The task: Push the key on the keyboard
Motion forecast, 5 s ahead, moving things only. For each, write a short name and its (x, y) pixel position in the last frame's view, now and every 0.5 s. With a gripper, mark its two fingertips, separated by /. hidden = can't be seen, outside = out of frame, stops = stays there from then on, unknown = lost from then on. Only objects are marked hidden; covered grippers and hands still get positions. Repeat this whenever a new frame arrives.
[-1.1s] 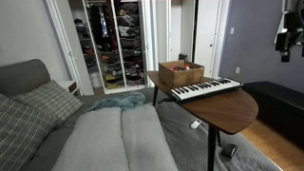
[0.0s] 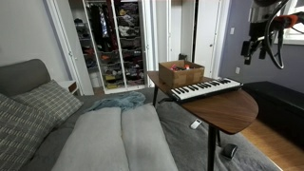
gripper: (261, 59)/(248, 64) (239, 70)/(232, 73) (231, 75)/(230, 76) (229, 77)/(229, 77) (228, 79)/(228, 79) (228, 80)/(227, 80) (227, 80)/(227, 80) (227, 79)/(227, 79) (229, 72)/(229, 72) (238, 60)/(232, 62) (245, 51)/(234, 54)

